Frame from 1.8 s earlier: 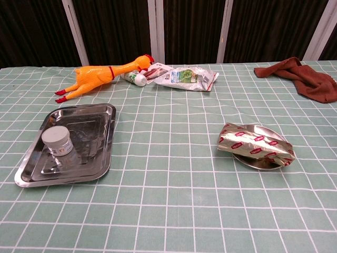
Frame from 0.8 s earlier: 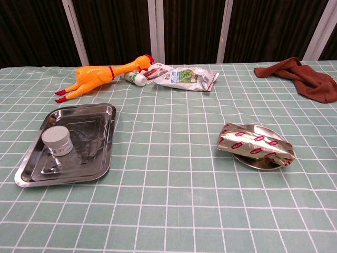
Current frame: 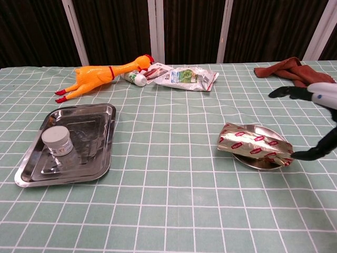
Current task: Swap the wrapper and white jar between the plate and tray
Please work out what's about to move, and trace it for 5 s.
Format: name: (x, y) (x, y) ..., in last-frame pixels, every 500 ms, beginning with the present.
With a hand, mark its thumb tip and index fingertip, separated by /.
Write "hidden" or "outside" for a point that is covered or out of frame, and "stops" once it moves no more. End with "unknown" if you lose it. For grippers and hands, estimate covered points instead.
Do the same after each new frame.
gold foil wrapper with red logos: (256, 144) (256, 144) (256, 144) (255, 143) (240, 132) (191, 103) (160, 109) (163, 121) stops
right robot hand: (292, 155)/(269, 96) (244, 160)/(228, 109) (249, 159)/(237, 120) (251, 156)/(244, 128) (237, 136)/(237, 117) (189, 106)/(189, 87) (159, 113)/(158, 95) (168, 129)/(162, 104) (209, 123)/(196, 71) (315, 96)/(299, 28) outside

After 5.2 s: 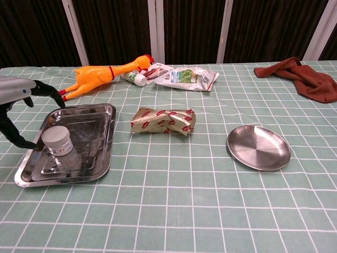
small white jar: (57, 141) (57, 141) (57, 141) (54, 146) (58, 141) (96, 126) (136, 145) (146, 156) stops
left robot hand: (37, 147)/(64, 107) (43, 155)/(68, 116) (49, 159)/(73, 123) (53, 158)/(72, 133) (59, 151)/(73, 131) (96, 137)/(111, 120) (136, 157)/(149, 136) (141, 165)/(162, 133) (136, 140)/(155, 104) (146, 121)/(161, 83) (145, 129)/(158, 96)

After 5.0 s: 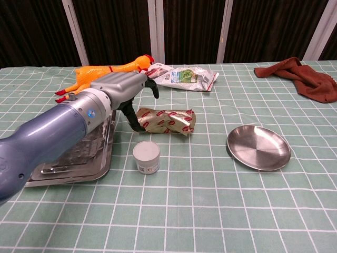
gold foil wrapper with red logos: (163, 121) (163, 121) (163, 121) (164, 122) (167, 116) (157, 80) (46, 73) (32, 105) (46, 124) (56, 135) (58, 137)
left robot hand: (145, 130)/(157, 98) (151, 135)/(164, 103) (154, 133)/(165, 109) (158, 123)/(165, 112) (166, 111)/(170, 102) (156, 74)/(162, 62) (44, 65)/(54, 54) (27, 97)/(37, 89) (43, 121)/(53, 107) (51, 143)/(65, 118) (23, 132)/(46, 94)

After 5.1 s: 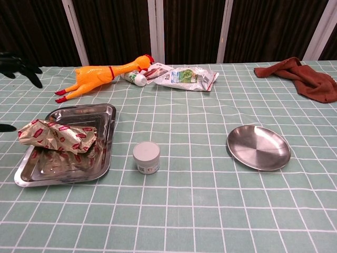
small white jar: (147, 157) (147, 157) (147, 157) (147, 157) (147, 157) (147, 157) (148, 158) (167, 143) (212, 106) (265, 110) (262, 129)
right robot hand: outside outside (269, 166)/(235, 92) (176, 165)/(156, 104) (151, 169)/(138, 121) (145, 174)/(135, 137) (143, 170)/(139, 142) (162, 152)/(159, 127) (208, 115)/(204, 91) (261, 117)/(256, 95) (260, 137)/(253, 114)

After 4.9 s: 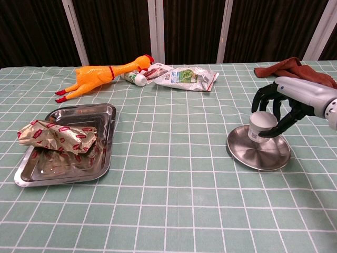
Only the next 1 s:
small white jar: (262, 126) (263, 138) (263, 141)
right robot hand: (260, 134)/(253, 112) (262, 145)/(254, 123) (295, 128)/(279, 89)

